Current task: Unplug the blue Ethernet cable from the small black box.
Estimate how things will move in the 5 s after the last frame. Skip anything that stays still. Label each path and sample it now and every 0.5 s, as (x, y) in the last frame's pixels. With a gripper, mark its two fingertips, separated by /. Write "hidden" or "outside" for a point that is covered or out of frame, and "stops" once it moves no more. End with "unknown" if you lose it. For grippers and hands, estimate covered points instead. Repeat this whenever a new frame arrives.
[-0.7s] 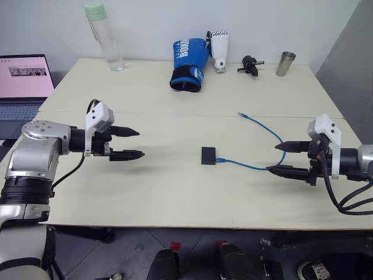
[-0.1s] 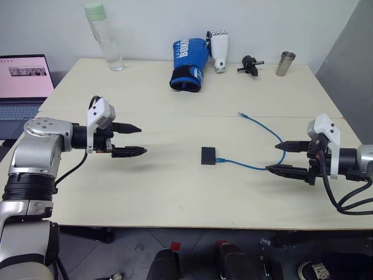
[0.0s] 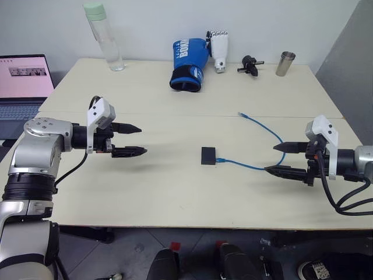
small black box: (208, 156) (208, 156) (208, 156) (205, 155) (207, 148) (209, 130) (211, 112) (211, 111) (210, 114) (207, 116) (204, 115)
blue Ethernet cable: (258, 146) (258, 146) (258, 146) (257, 146) (256, 143) (254, 136) (253, 129) (252, 129) (252, 130) (249, 131) (246, 132)
left gripper: (142, 131)/(147, 150) (153, 138)/(157, 160) (164, 146)/(166, 170) (163, 143)/(166, 167) (164, 141)/(167, 164) (180, 125)/(184, 142) (196, 110)/(202, 120) (202, 107)/(208, 114) (205, 108)/(210, 113) (205, 109)/(209, 113) (202, 108)/(205, 112)
right gripper: (273, 148)/(264, 169) (251, 151)/(244, 171) (230, 155)/(224, 173) (226, 156)/(221, 167) (225, 153)/(223, 156) (229, 136)/(228, 139) (233, 118)/(232, 122) (233, 116)/(232, 120) (232, 117)/(231, 123) (234, 110)/(230, 123) (230, 105)/(225, 124)

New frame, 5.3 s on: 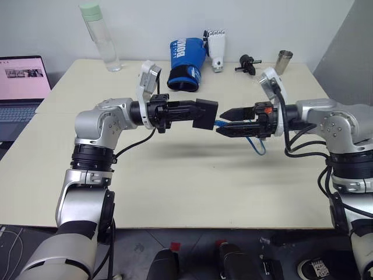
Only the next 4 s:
small black box: (205, 114) (206, 115) (207, 116) (200, 120) (202, 119) (197, 117) (180, 115) (153, 123) (147, 126)
blue Ethernet cable: (246, 132) (245, 132) (245, 133) (262, 141) (256, 148) (254, 153) stops
left gripper: (203, 107)/(206, 111) (203, 108)/(206, 112) (204, 109)/(207, 113) (199, 112)/(201, 116) (200, 112)/(203, 116) (195, 110)/(198, 114) (178, 109)/(182, 112) (149, 118)/(157, 120) (140, 120)/(153, 120)
right gripper: (219, 116)/(216, 130) (219, 119)/(215, 129) (219, 122)/(216, 129) (246, 132)/(244, 135) (236, 151)/(233, 158) (235, 146)/(229, 158) (239, 121)/(231, 135) (235, 114)/(220, 130) (238, 114)/(223, 132)

